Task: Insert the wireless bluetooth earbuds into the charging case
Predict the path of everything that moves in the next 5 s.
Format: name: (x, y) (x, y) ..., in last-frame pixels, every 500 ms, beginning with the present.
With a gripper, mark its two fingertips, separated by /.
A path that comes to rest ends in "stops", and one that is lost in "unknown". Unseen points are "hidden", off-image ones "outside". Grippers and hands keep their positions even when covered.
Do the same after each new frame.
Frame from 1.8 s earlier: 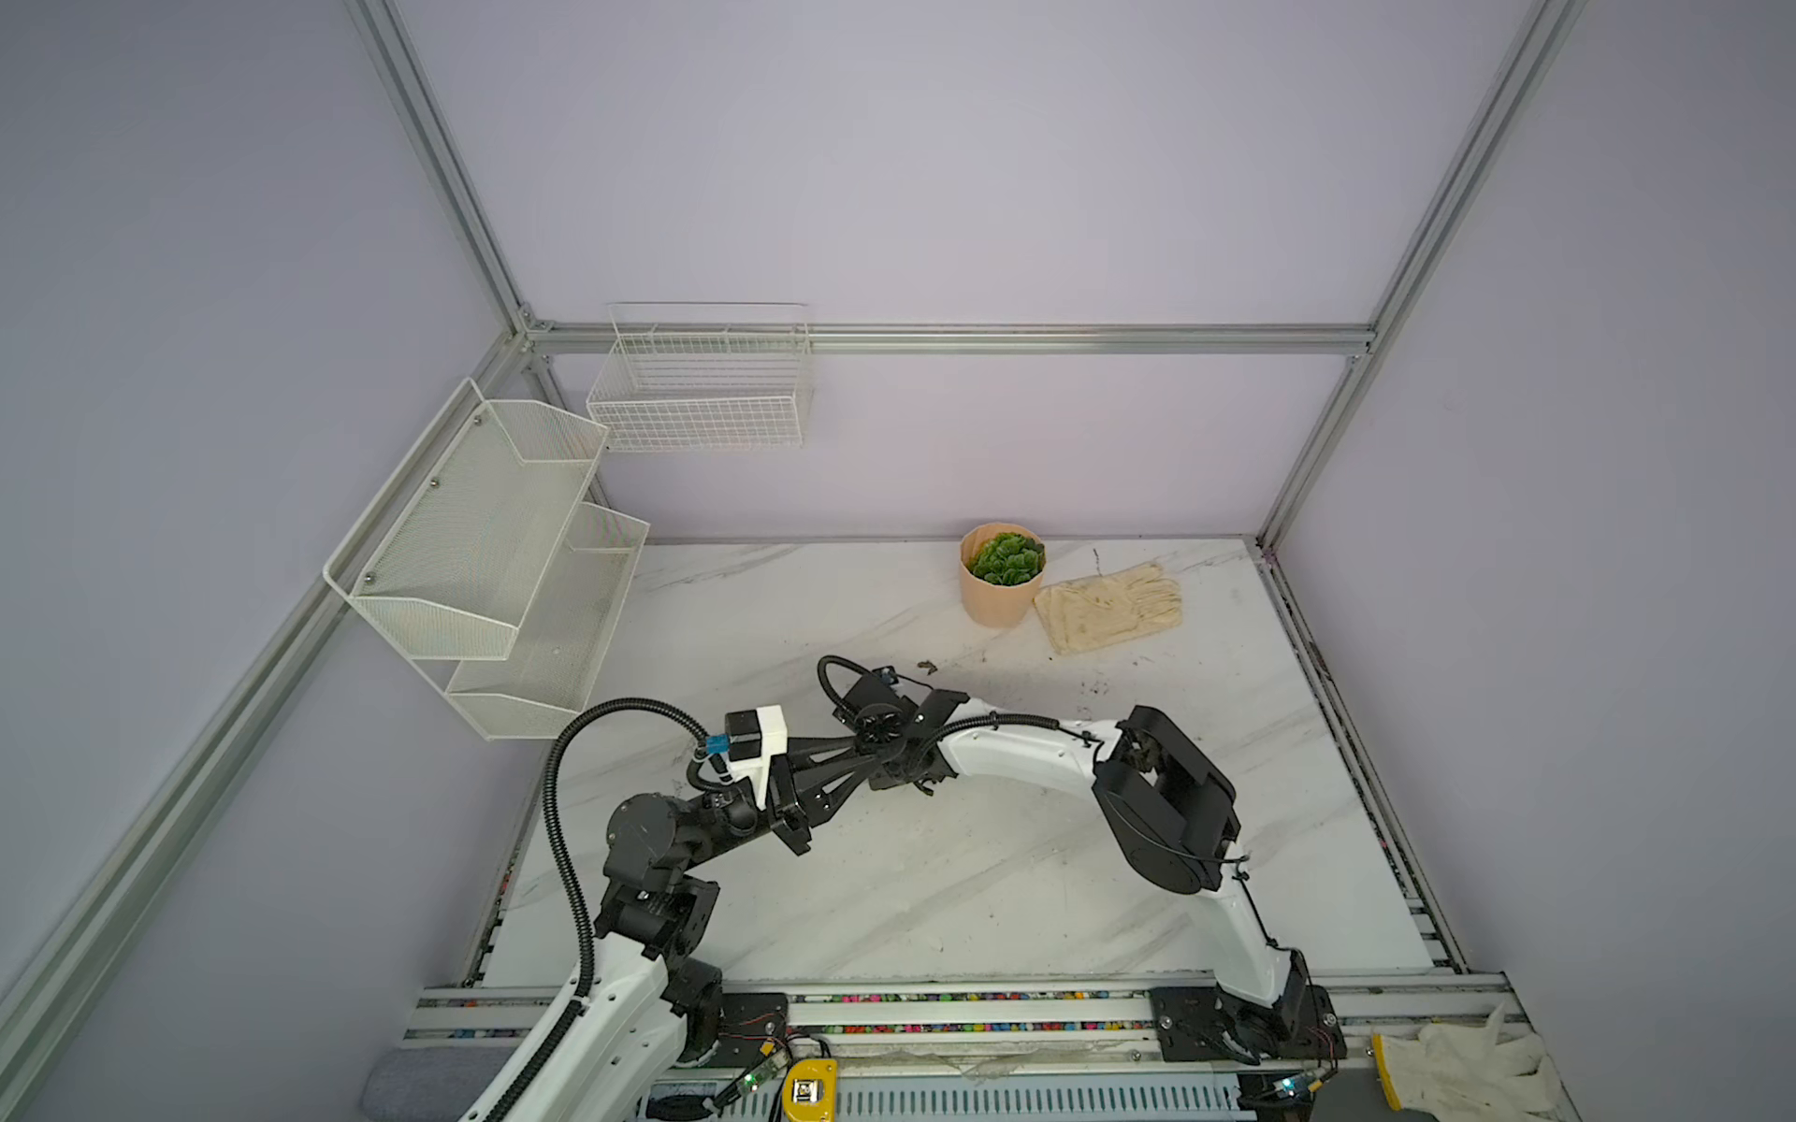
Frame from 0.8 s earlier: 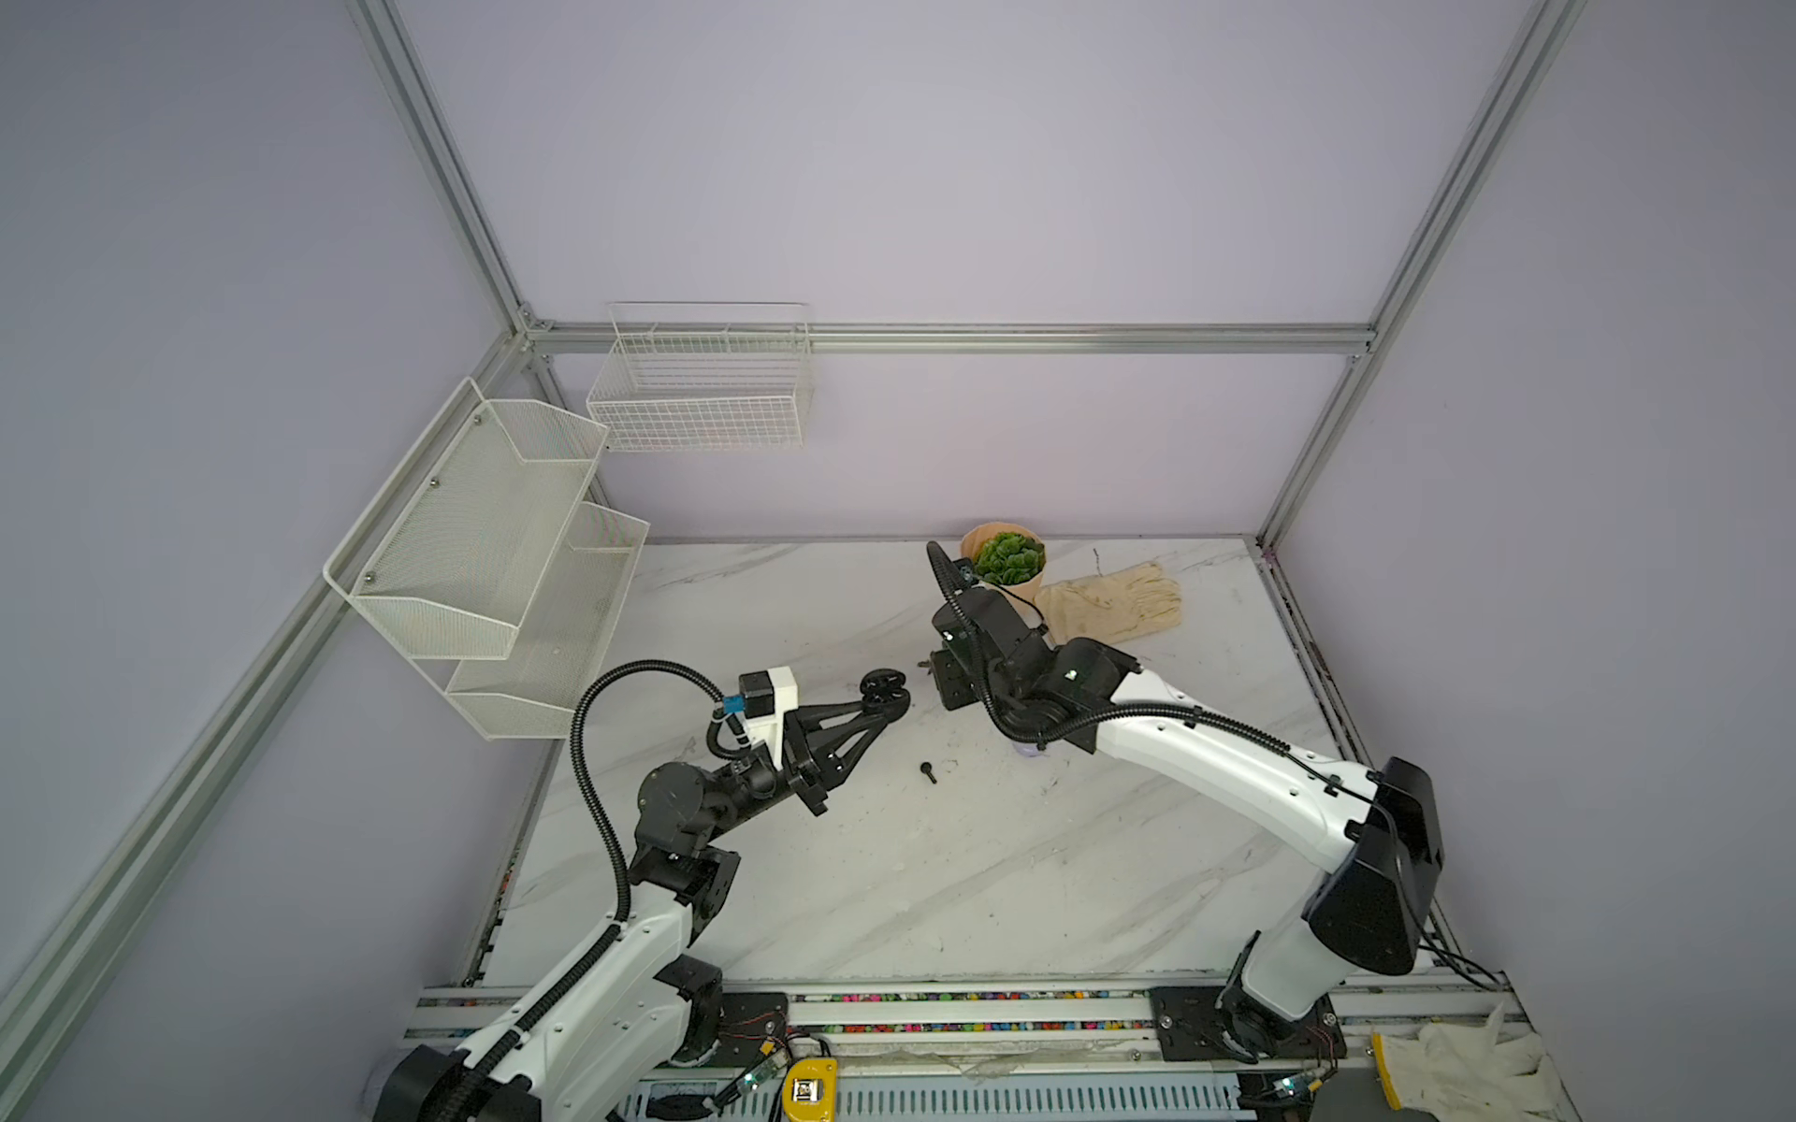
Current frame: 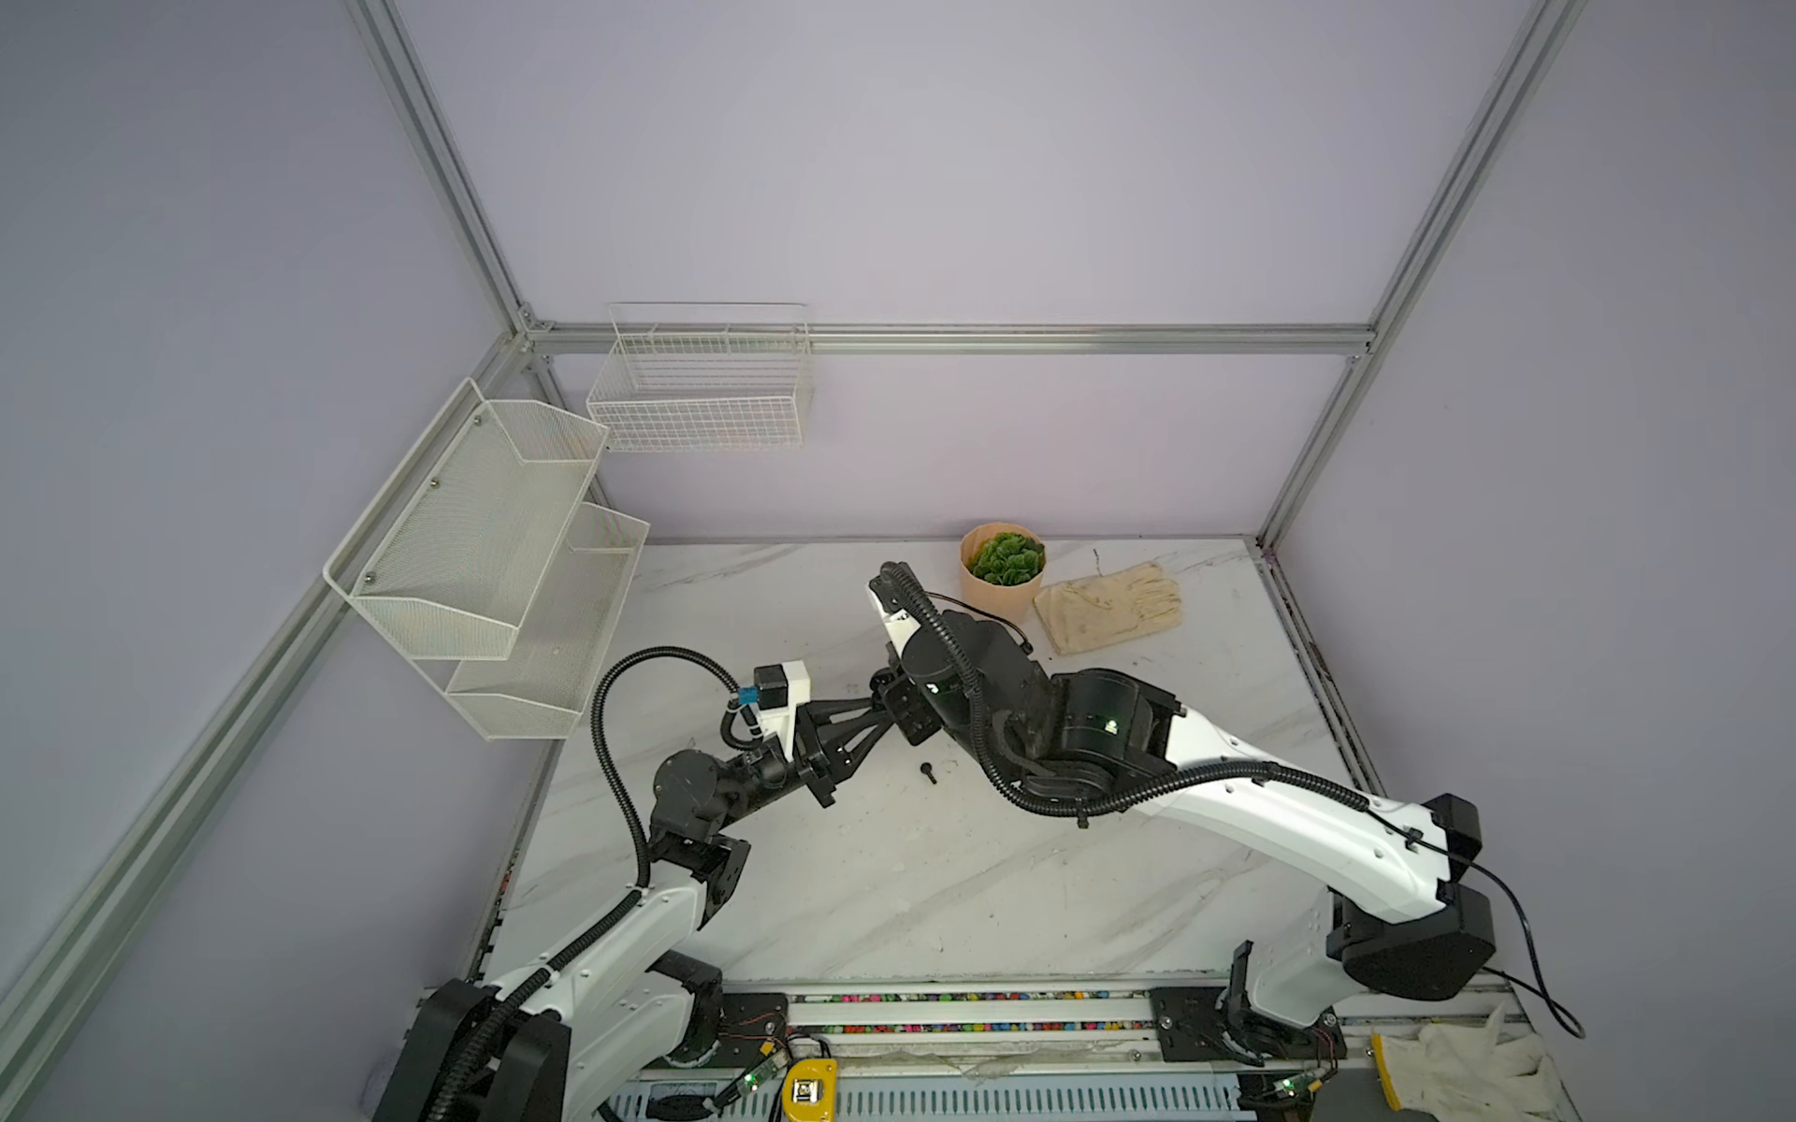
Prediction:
black charging case: (890, 690) (890, 693) (890, 695) (892, 701) (898, 712) (905, 728) (906, 730) (904, 727) stops
robot's left gripper: (885, 703)/(890, 713) (886, 705)/(891, 716) (886, 707)/(891, 718) (888, 713)/(893, 724) (890, 720)/(895, 733) (898, 739)/(902, 753) (898, 738)/(902, 752) (896, 733)/(900, 747) stops
robot's right gripper: (891, 648)/(902, 640) (888, 674)/(897, 666) (889, 686)/(896, 679) (887, 689)/(894, 682) (889, 692)/(896, 684) (896, 718)/(901, 709) (899, 723)/(905, 714) (895, 718)/(901, 709) (895, 723)/(900, 714) (888, 726)/(897, 711) (860, 696)/(891, 650)

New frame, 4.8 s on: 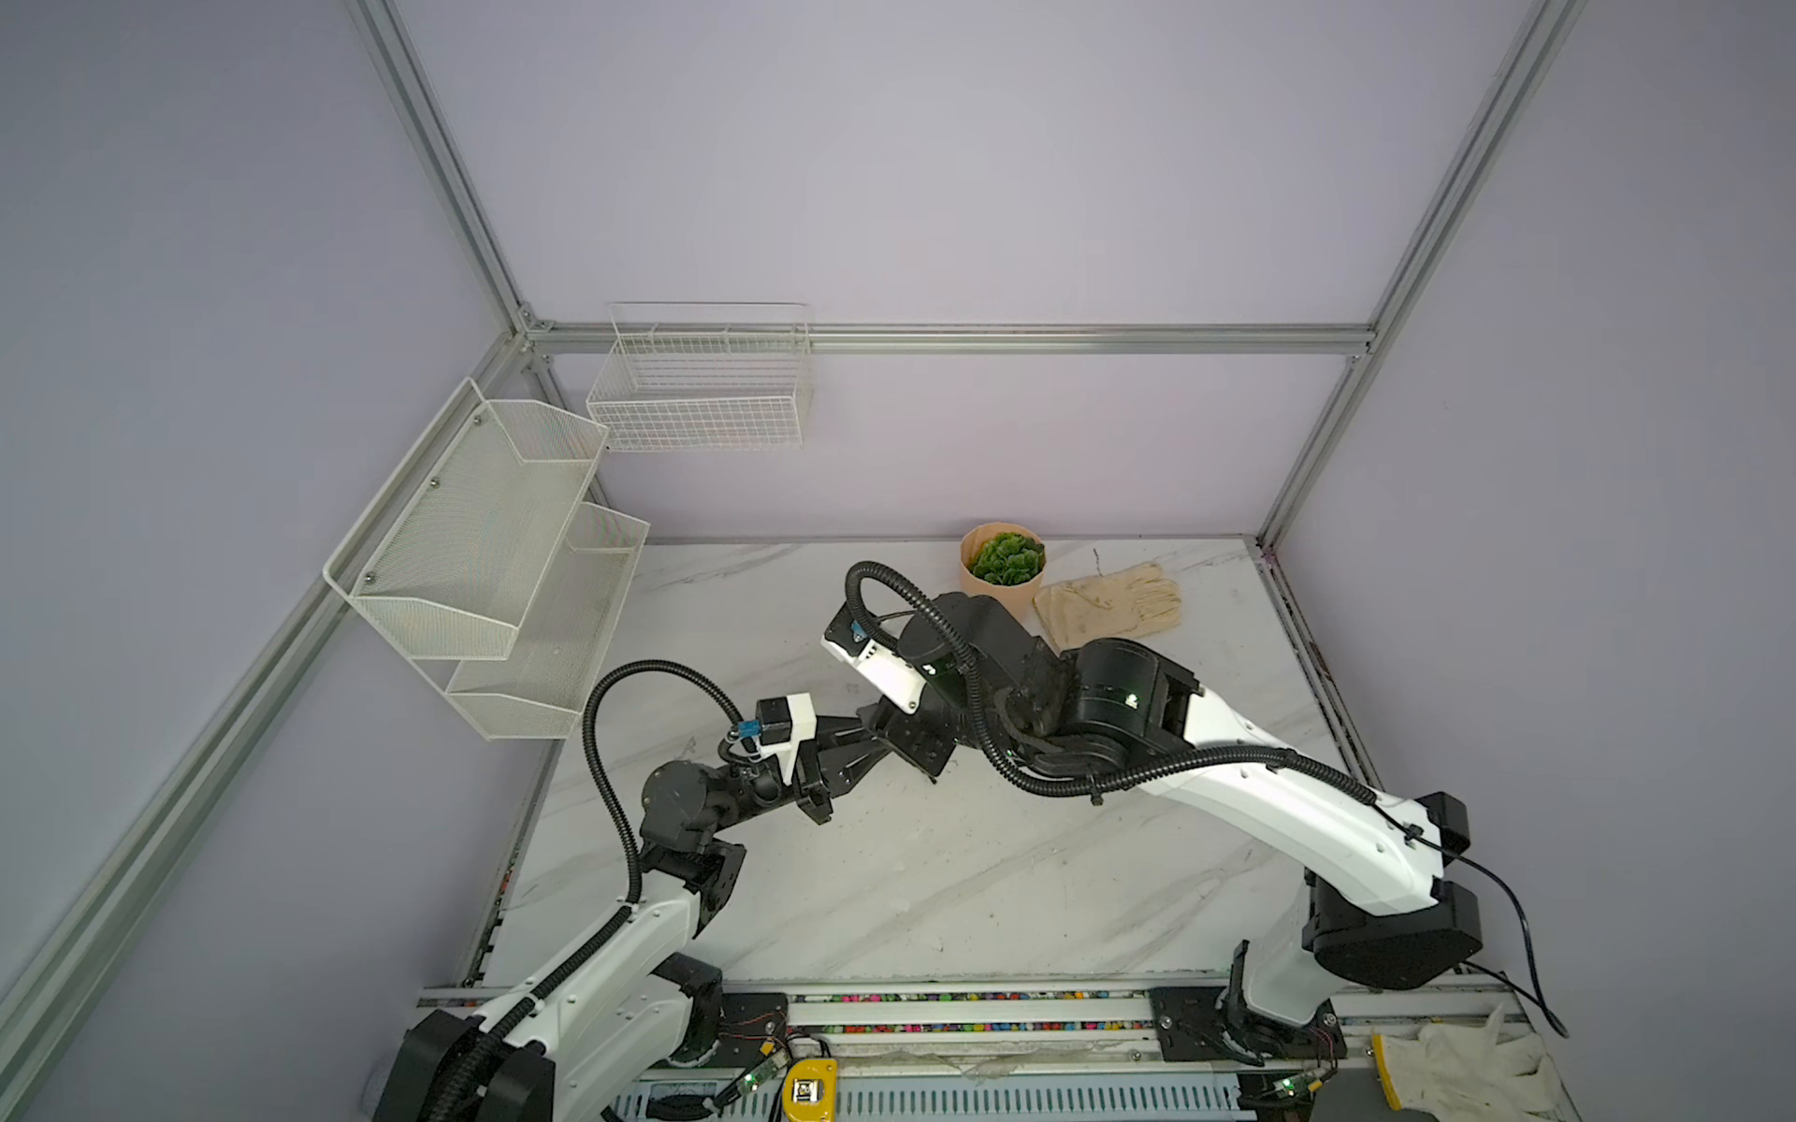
robot's right gripper: (860, 715)/(888, 672) (966, 678)/(992, 652) (877, 747)/(889, 733) (908, 690)/(914, 685) (893, 694)/(898, 689) (890, 704)/(894, 700) (964, 650)/(979, 639) (990, 724)/(1010, 720) (913, 757)/(937, 744) (913, 771)/(932, 758) (917, 771)/(930, 762)

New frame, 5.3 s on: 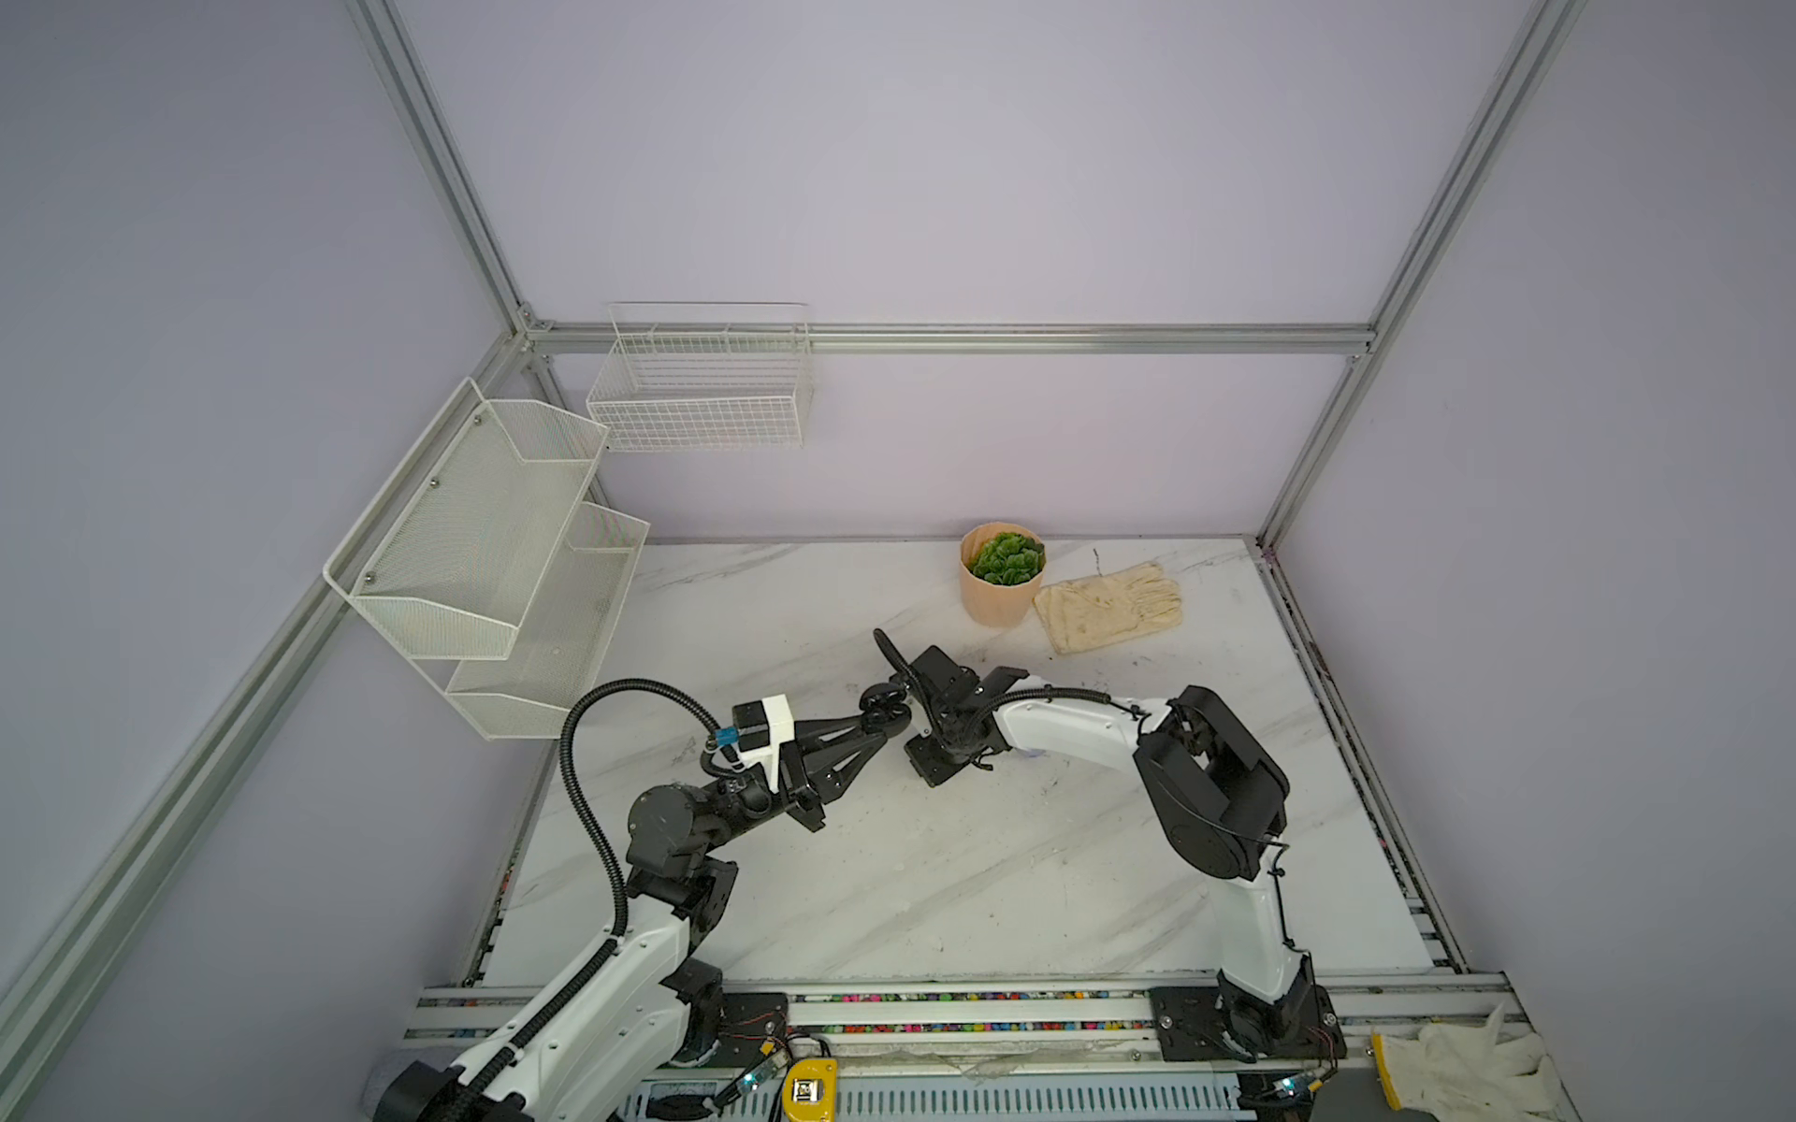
black charging case: (884, 704) (881, 701) (881, 696) (887, 678) (894, 655) stops
first black earbud: (878, 707) (876, 704) (876, 698) (881, 684) (888, 661) stops
robot's left gripper: (876, 720)/(881, 733) (874, 718)/(880, 730) (873, 710)/(879, 722) (883, 701)/(888, 712) (892, 668)/(897, 678) stops
robot's right gripper: (919, 770)/(930, 762) (922, 766)/(932, 760) (938, 742)/(948, 737) (965, 624)/(976, 621) (931, 619)/(943, 616) (914, 629)/(926, 628) (910, 628)/(922, 628) (907, 623)/(920, 623) (902, 624)/(913, 625) (897, 631)/(910, 632) (884, 602)/(938, 598)

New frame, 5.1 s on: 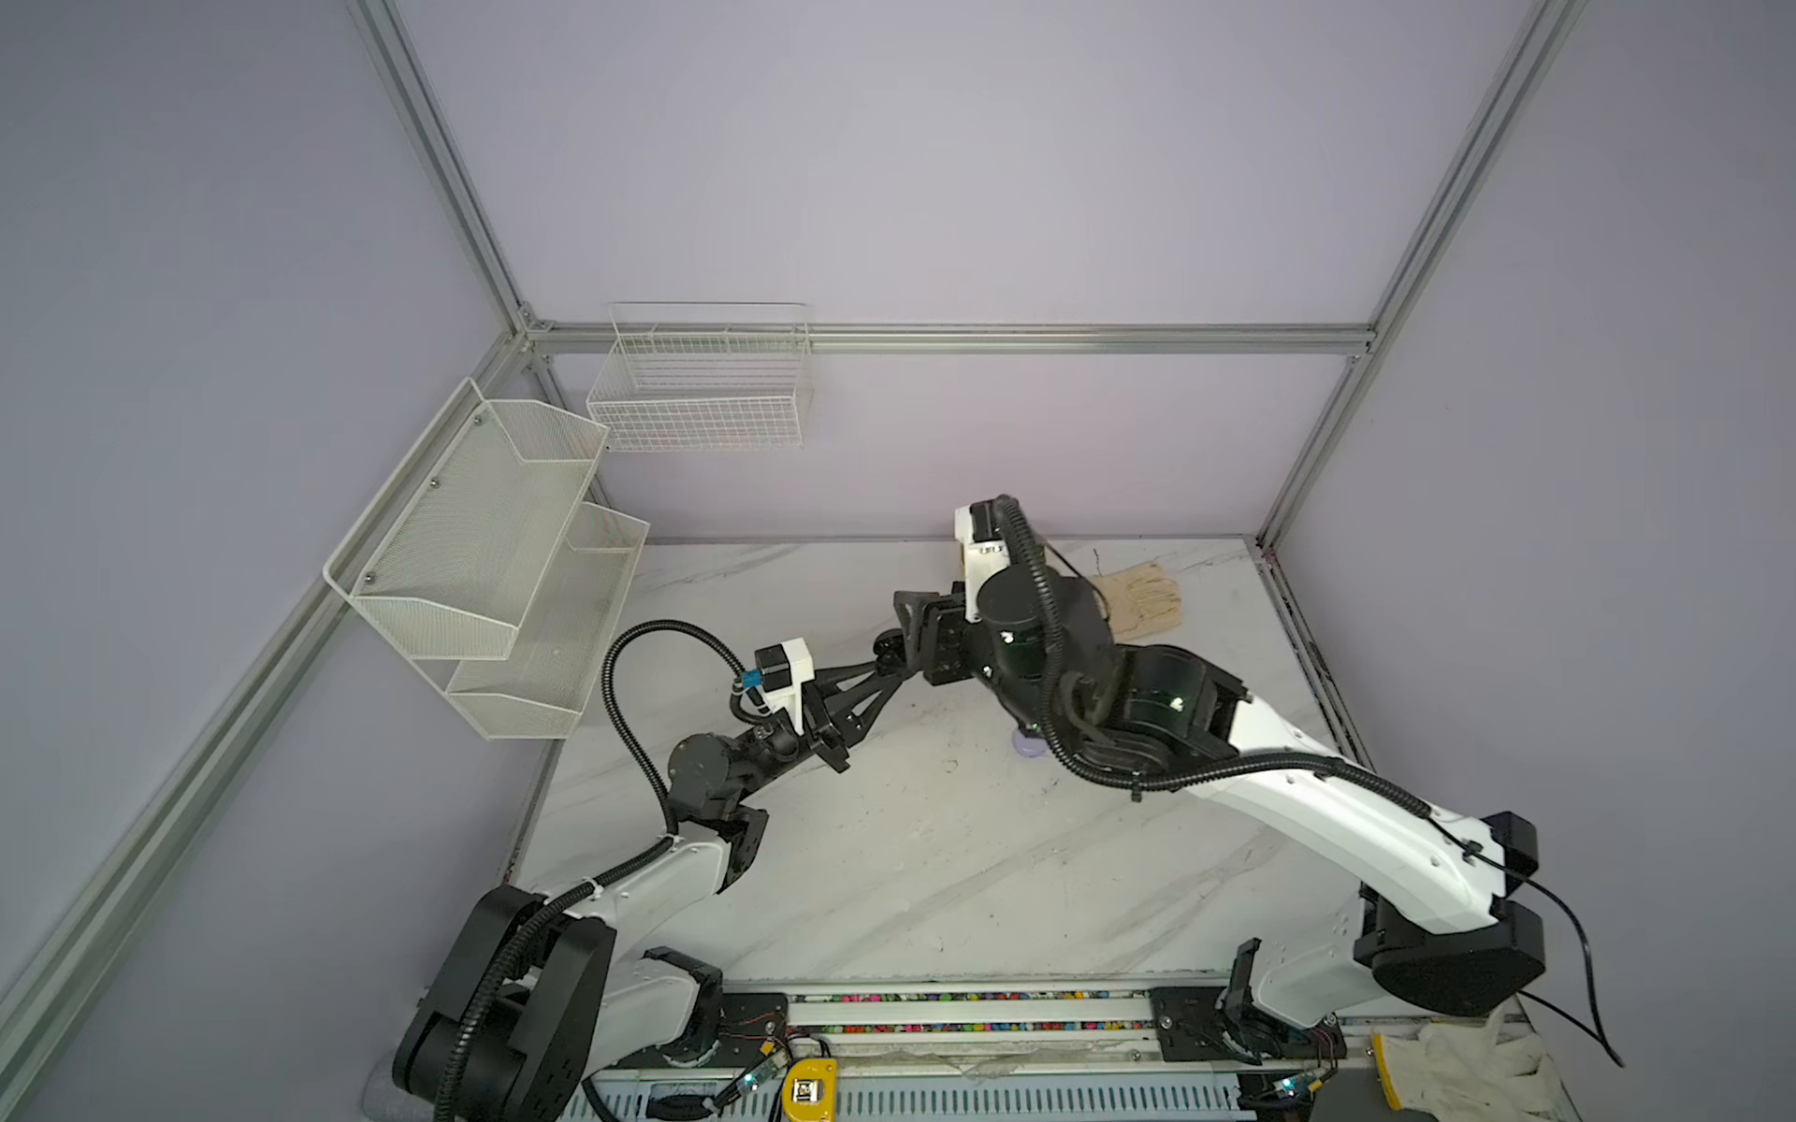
black charging case: (895, 651) (904, 665) (906, 667) (905, 665) (904, 662) (904, 662) (904, 662) (904, 662) (885, 656) (854, 647) (848, 647)
first black earbud: (890, 656) (895, 668) (897, 670) (897, 668) (895, 665) (895, 665) (895, 665) (895, 665) (877, 660) (848, 652) (842, 653)
second black earbud: hidden (915, 668) (917, 670) (917, 668) (915, 665) (915, 665) hidden (923, 755) (911, 745) (891, 730) hidden
robot's left gripper: (891, 666)/(897, 676) (895, 680)/(900, 692) (898, 682)/(902, 694) (899, 682)/(903, 695) (897, 678)/(902, 690) (897, 677)/(902, 689) (897, 678)/(902, 689) (897, 677)/(902, 689) (886, 673)/(892, 683) (847, 661)/(854, 669) (843, 665)/(850, 673)
robot's right gripper: (902, 593)/(955, 586) (928, 631)/(949, 617) (910, 653)/(916, 648) (912, 656)/(915, 654) (914, 671)/(920, 666) (920, 648)/(934, 638) (903, 654)/(935, 632) (912, 645)/(942, 625) (1031, 657)/(1065, 653) (910, 708)/(934, 696) (873, 726)/(891, 710)

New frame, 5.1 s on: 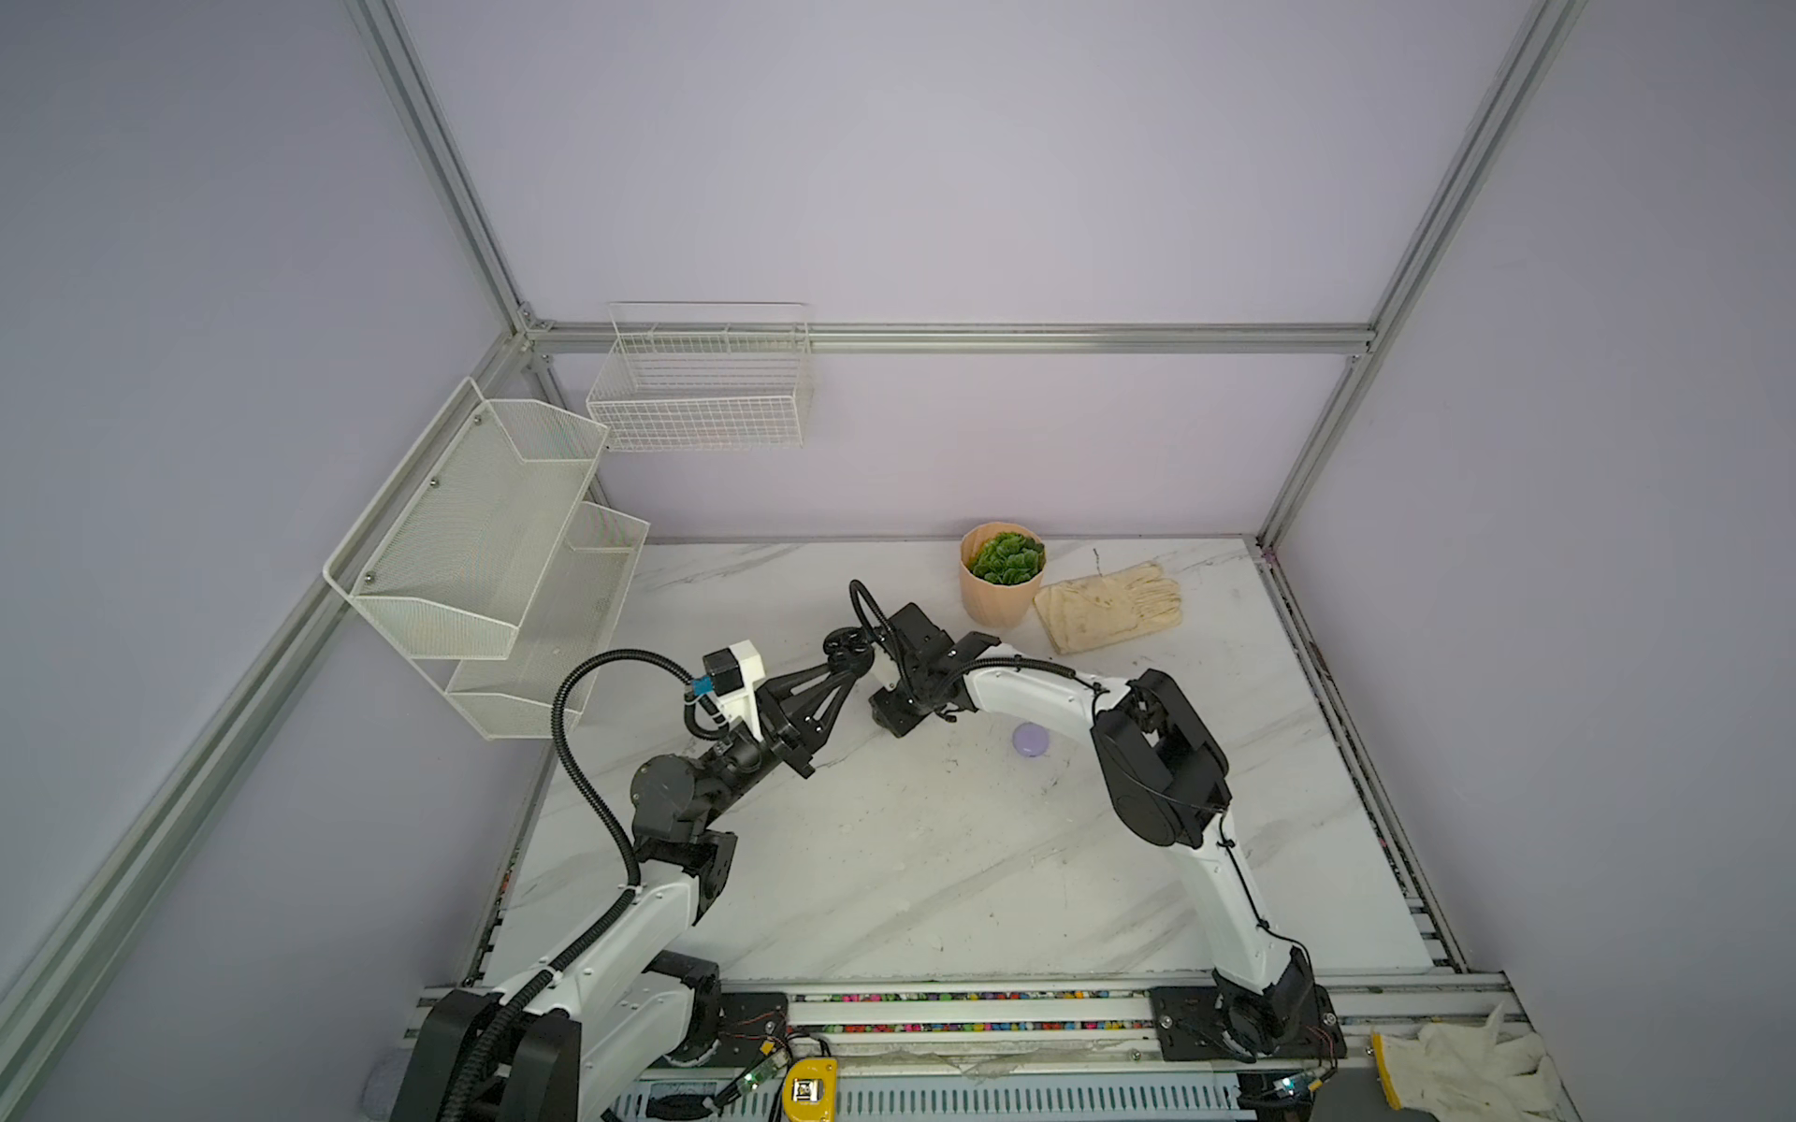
black charging case: (848, 648) (850, 654) (848, 654) (855, 655) (864, 657) (873, 659) (882, 647) (890, 636) stops
first black earbud: (842, 654) (845, 659) (843, 659) (849, 661) (858, 663) (867, 665) (876, 653) (885, 641) stops
robot's left gripper: (843, 666)/(850, 674) (844, 670)/(851, 678) (844, 670)/(850, 678) (842, 670)/(849, 677) (841, 670)/(847, 678) (867, 673)/(874, 679) (895, 640)/(901, 648) stops
robot's right gripper: (873, 721)/(890, 706) (876, 728)/(889, 716) (878, 725)/(888, 716) (882, 721)/(891, 715) (904, 698)/(912, 693) (942, 609)/(952, 607) (926, 580)/(937, 578) (910, 596)/(921, 593) (906, 601)/(916, 599) stops

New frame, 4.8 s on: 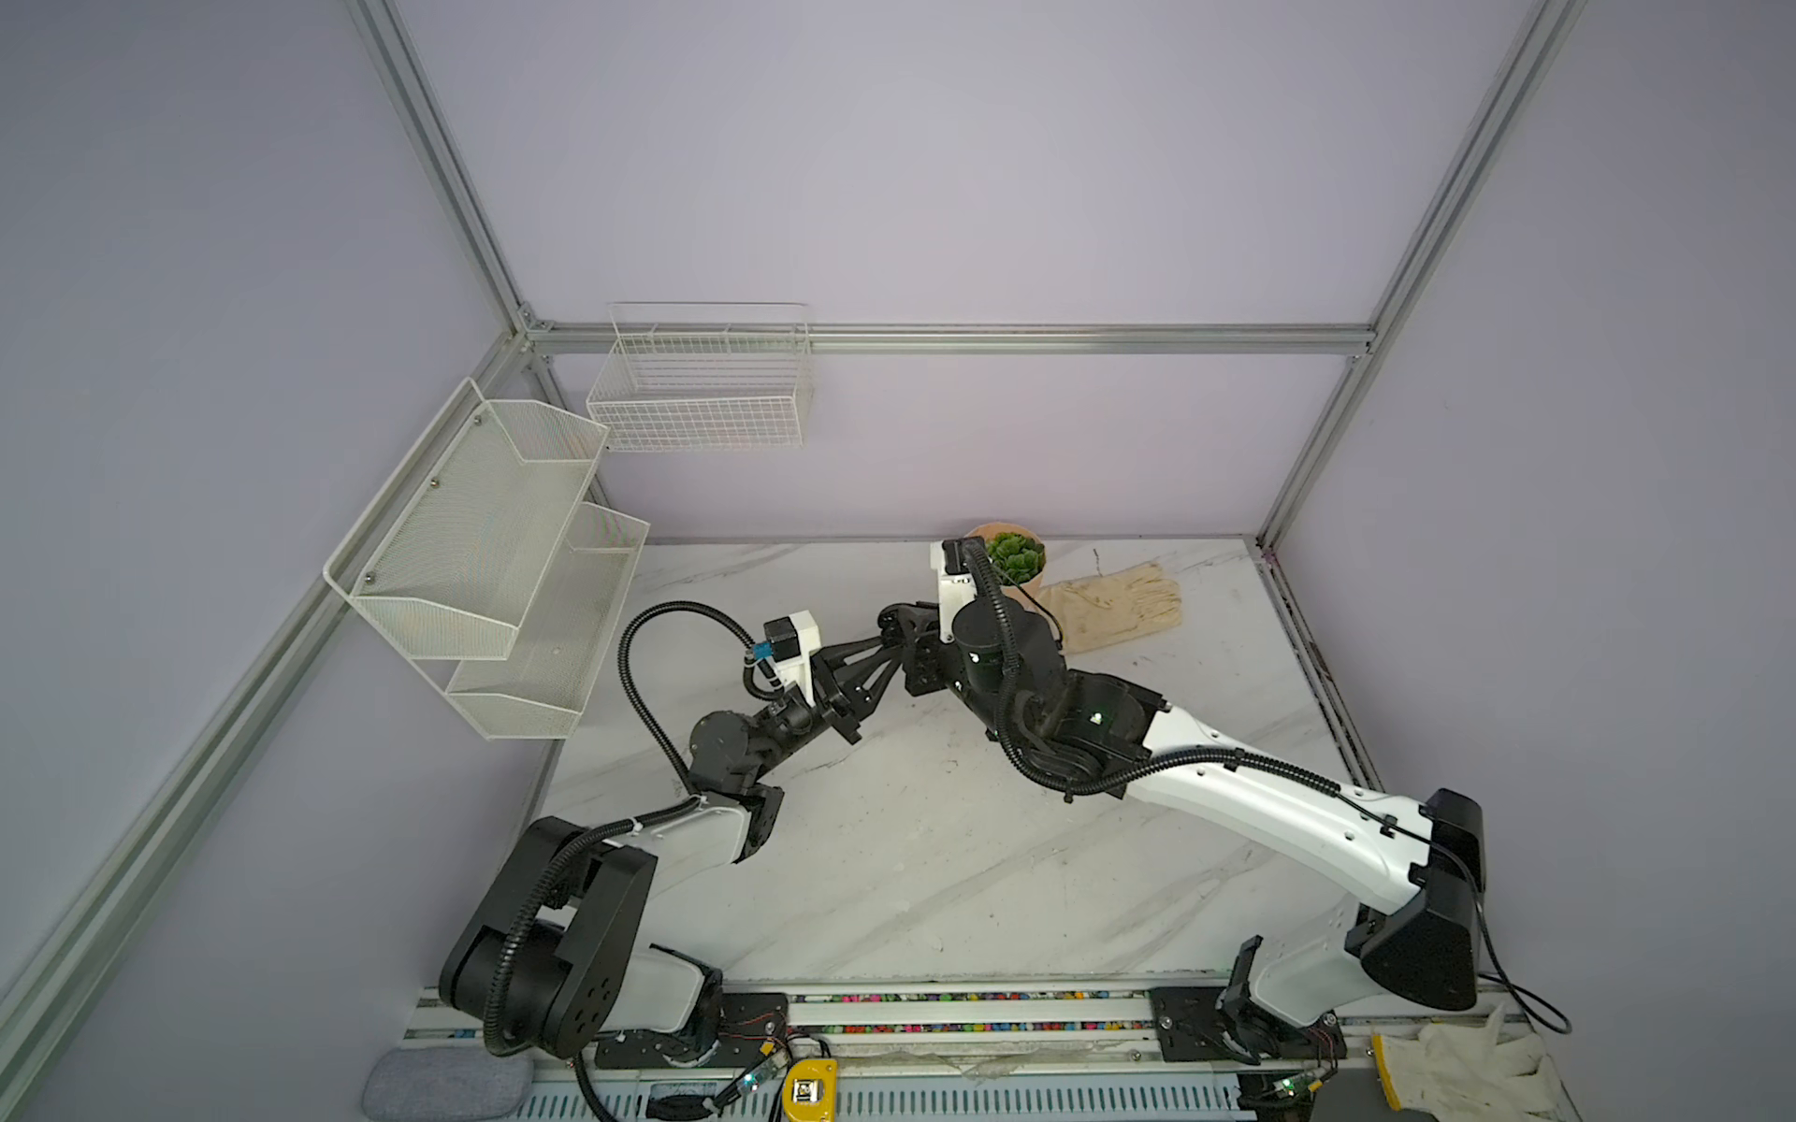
black charging case: (898, 626) (898, 626) (901, 628) (913, 654) (918, 662) (918, 662) (923, 673) (926, 679) (929, 684) (927, 697) (923, 721)
robot's left gripper: (896, 640)/(902, 648) (897, 640)/(902, 649) (898, 643)/(904, 653) (908, 669)/(911, 681) (911, 674)/(914, 687) (910, 672)/(913, 684) (916, 681)/(919, 693) (920, 685)/(923, 698) (923, 687)/(925, 699) (914, 677)/(918, 686) (917, 764)/(923, 764)
robot's right gripper: (901, 612)/(912, 610) (894, 603)/(923, 596) (899, 581)/(923, 571) (931, 630)/(967, 603) (925, 642)/(959, 616) (941, 639)/(968, 619) (908, 660)/(931, 633) (901, 672)/(916, 652) (914, 678)/(924, 664) (920, 677)/(946, 645) (979, 688)/(1019, 676)

